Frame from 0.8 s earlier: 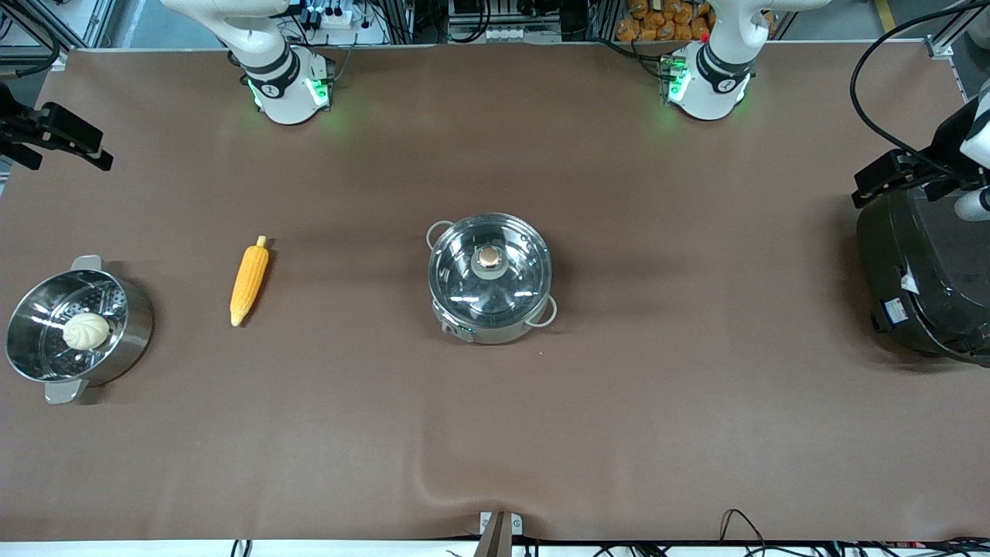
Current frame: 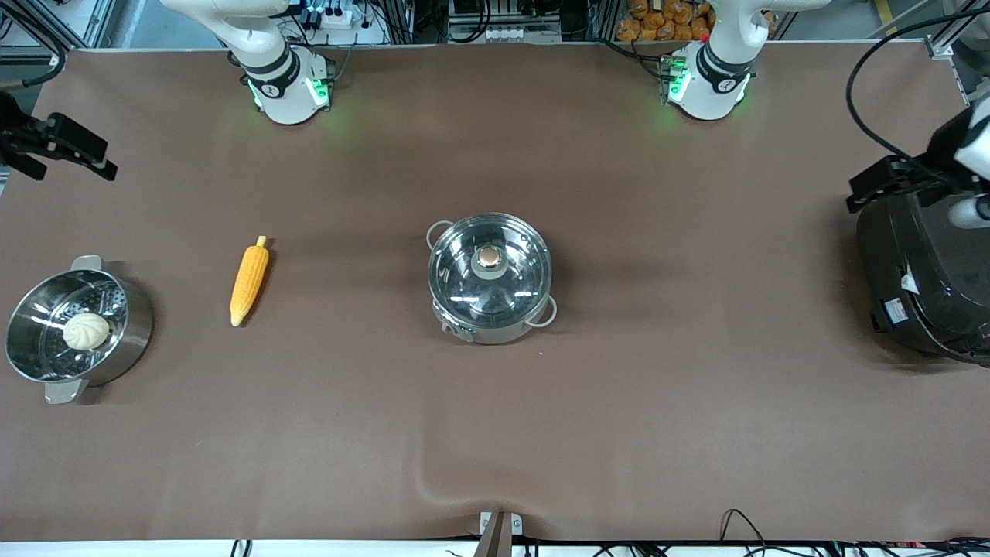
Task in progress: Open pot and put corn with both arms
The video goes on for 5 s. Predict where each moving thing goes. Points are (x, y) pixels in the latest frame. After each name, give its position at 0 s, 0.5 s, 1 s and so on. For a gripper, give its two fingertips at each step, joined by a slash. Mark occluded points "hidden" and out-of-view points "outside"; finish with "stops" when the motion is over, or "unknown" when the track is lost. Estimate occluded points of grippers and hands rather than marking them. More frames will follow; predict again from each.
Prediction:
yellow corn cob: (249, 282) (249, 282) (249, 282) (249, 282) (249, 282) (242, 280) (225, 277) (223, 278) (232, 279) (268, 270) (317, 260)
glass lid with knob: (490, 269) (490, 269) (490, 269) (490, 269) (490, 269) (490, 269) (490, 269) (490, 269) (490, 269) (491, 269) (506, 257)
robot's left gripper: (850, 209)/(915, 202) (756, 215)/(818, 208) (610, 241)/(667, 228) (520, 261)/(568, 244) (479, 269)/(522, 251) (473, 271)/(517, 253) (473, 272)/(515, 254) (472, 268)/(509, 253) (478, 267)/(501, 258) (478, 267)/(500, 258) (486, 252)/(510, 243)
robot's right gripper: (49, 175)/(114, 175) (105, 232)/(161, 232) (185, 276)/(229, 277) (214, 278)/(253, 279) (228, 279)/(263, 280) (239, 277)/(256, 277) (219, 272)/(234, 272) (219, 274)/(236, 272) (227, 274)/(244, 271) (261, 268)/(278, 266) (321, 251)/(339, 251)

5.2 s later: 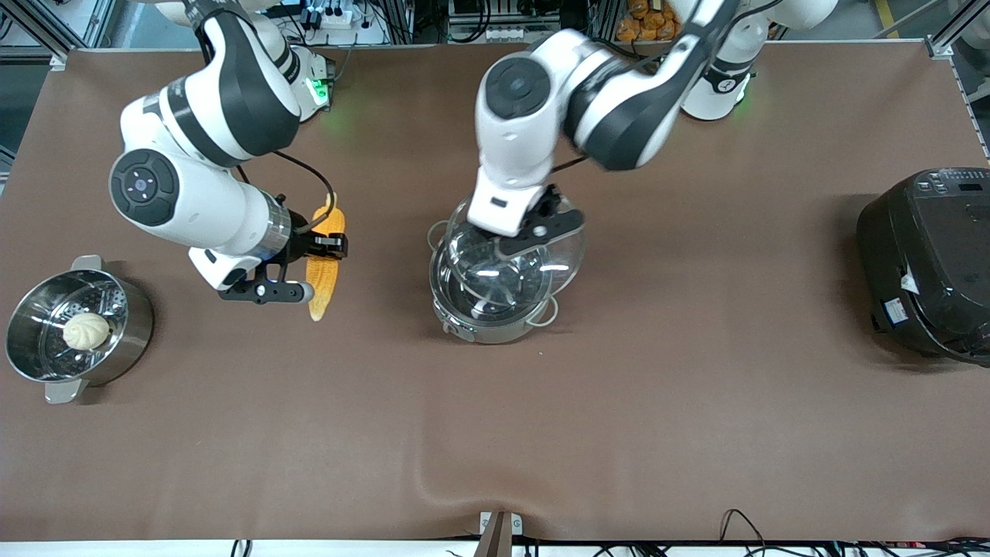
yellow corn cob: (325, 258) (431, 251) (496, 267) stops
glass lid with knob: (517, 249) (652, 260) (730, 288) (719, 304) (723, 311) (729, 315) stops
robot's left gripper: (500, 240)/(525, 230) (636, 254)/(666, 247) (730, 288)/(758, 281) (714, 310)/(737, 305) (719, 310)/(741, 305) (725, 313)/(748, 309) (730, 316)/(757, 311) (778, 317)/(827, 304) (826, 294)/(885, 278) (839, 243)/(899, 226) (832, 239)/(891, 229)
robot's right gripper: (322, 253)/(340, 253) (420, 248)/(437, 248) (488, 263)/(504, 262) (469, 272)/(513, 270) (353, 255)/(407, 262) (187, 261)/(245, 261) (112, 227)/(174, 227) (98, 225)/(160, 227) (85, 223)/(149, 220) (77, 218)/(138, 216) (66, 216)/(127, 215)

